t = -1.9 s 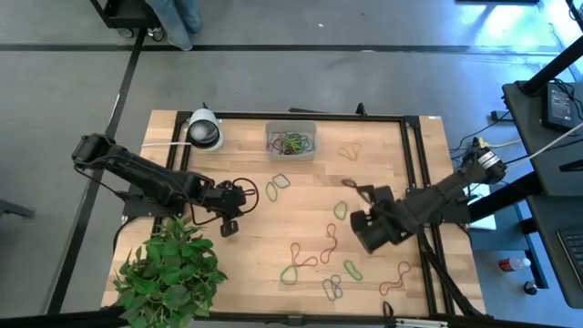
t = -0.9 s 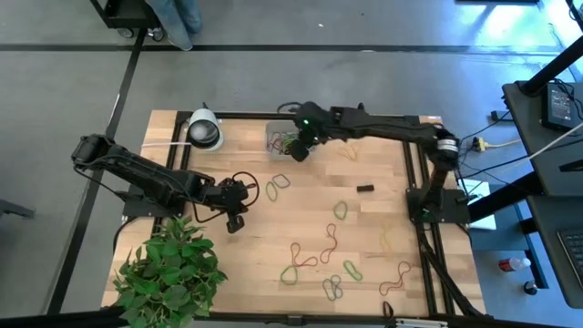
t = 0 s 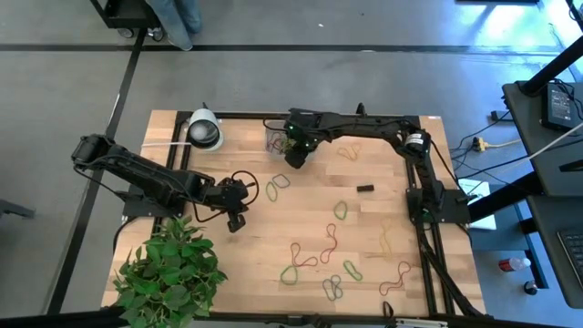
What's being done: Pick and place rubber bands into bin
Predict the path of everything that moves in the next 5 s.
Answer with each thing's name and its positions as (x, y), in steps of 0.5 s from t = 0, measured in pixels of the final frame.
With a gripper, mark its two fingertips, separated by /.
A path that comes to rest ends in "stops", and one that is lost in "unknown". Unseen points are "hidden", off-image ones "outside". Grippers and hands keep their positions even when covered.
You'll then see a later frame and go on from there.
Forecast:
robot's right gripper: (296, 155)/(300, 150) (300, 148)/(305, 143) (317, 150)/(318, 149) (340, 183)/(340, 183) (349, 208)/(349, 207) (356, 206)/(357, 205) (358, 189)/(367, 186) (360, 198)/(373, 194) (363, 197)/(364, 196) (359, 198)/(360, 197) (363, 187)/(368, 181)

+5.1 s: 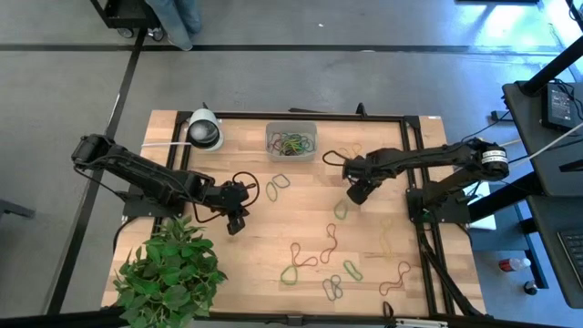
robot's right gripper: (364, 188)/(370, 181) (367, 197)/(375, 187) (356, 188)/(357, 187) (325, 152)/(325, 152) (296, 144)/(296, 144) (296, 150)/(298, 148) (298, 149)/(306, 141) (312, 142)/(315, 139) (350, 170)/(351, 170) (360, 190)/(360, 189) (359, 190)/(360, 190)

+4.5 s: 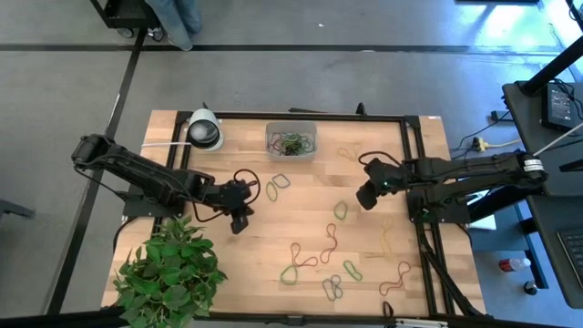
green rubber band: (271, 191) (271, 191) (271, 191) hidden hidden hidden hidden hidden hidden (294, 142) (294, 142)
robot's left gripper: (254, 213)/(254, 213) (259, 212)/(259, 212) (269, 208)/(270, 210) (267, 188)/(273, 194) (265, 194)/(266, 194) (270, 186)/(270, 186) (283, 141)/(283, 141) (288, 140)/(288, 140) (287, 145)/(290, 150) (284, 144)/(289, 149) (282, 177)/(282, 177)
robot's right gripper: (360, 190)/(360, 189) (359, 190)/(360, 190) (359, 190)/(359, 189) (359, 190)/(359, 189) (359, 190)/(359, 189) (358, 189)/(358, 189) (354, 184)/(354, 184) stops

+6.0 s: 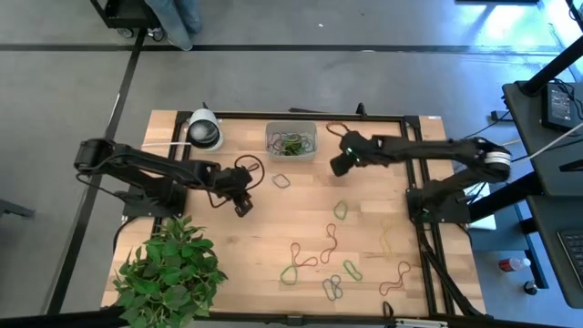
robot's left gripper: (251, 198)/(251, 198) (248, 193)/(248, 193) (248, 189)/(248, 189) (248, 189)/(248, 189) (250, 188)/(250, 188) (250, 188)/(250, 188) (250, 188)/(250, 188) (251, 187)/(251, 188) (262, 187)/(264, 195) (275, 188)/(279, 197) (277, 184)/(281, 192)
robot's right gripper: (341, 160)/(348, 156) (348, 161)/(359, 157) (355, 157)/(355, 157) (356, 144)/(356, 144) (315, 126)/(315, 126) (295, 144)/(296, 143) (298, 146)/(303, 142) (308, 143)/(315, 136) (345, 158)/(352, 153) (361, 181)/(368, 177) (361, 183)/(366, 178)

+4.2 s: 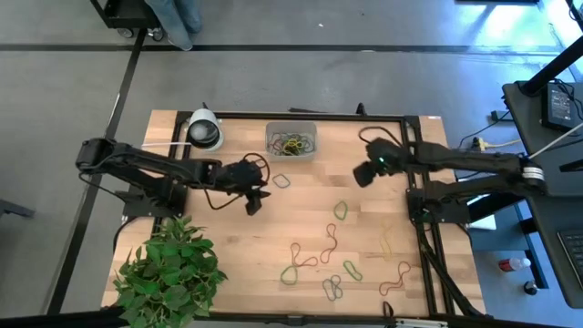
gray rubber band: (281, 181) (281, 181) (281, 181) (281, 181) hidden hidden hidden hidden hidden (281, 144) (281, 144)
robot's left gripper: (268, 185)/(271, 194) (278, 189)/(282, 198) (279, 180)/(283, 188) (278, 185)/(281, 191) (281, 187)/(281, 187) (286, 157)/(286, 157) (286, 141)/(286, 141) (282, 138)/(287, 144) (279, 168)/(280, 168) (268, 204)/(268, 204) (254, 207)/(254, 207)
robot's right gripper: (358, 170)/(365, 166) (361, 183)/(367, 178) (361, 183)/(366, 178) (361, 183)/(366, 178) (359, 183)/(365, 178) (353, 179)/(358, 175) (348, 180)/(354, 176) (348, 180)/(353, 176) (348, 181)/(353, 176) (347, 186)/(351, 182) (346, 198)/(347, 198)

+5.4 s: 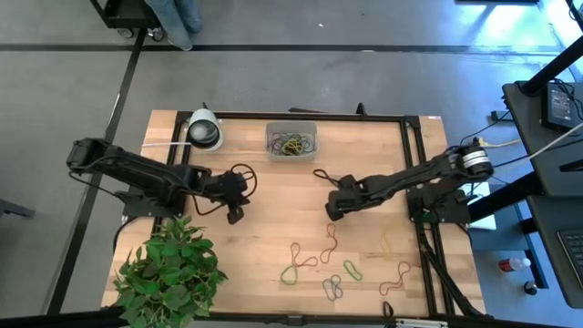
robot's left gripper: (250, 203)/(250, 203) (242, 201)/(242, 201) (242, 200)/(242, 200) (243, 188)/(243, 188) (242, 179)/(242, 179) (242, 179)/(242, 179) (242, 180)/(242, 180) (242, 182)/(242, 182) (242, 181)/(242, 182) (242, 184)/(242, 184) (250, 191)/(250, 191)
robot's right gripper: (344, 205)/(347, 203) (345, 208)/(345, 208) (330, 187)/(330, 187) (305, 135)/(305, 135) (304, 140)/(306, 138) (306, 144)/(311, 138) (306, 141)/(311, 135) (306, 134)/(309, 130) (307, 143)/(309, 141) (328, 166)/(329, 166) (352, 197)/(352, 197)

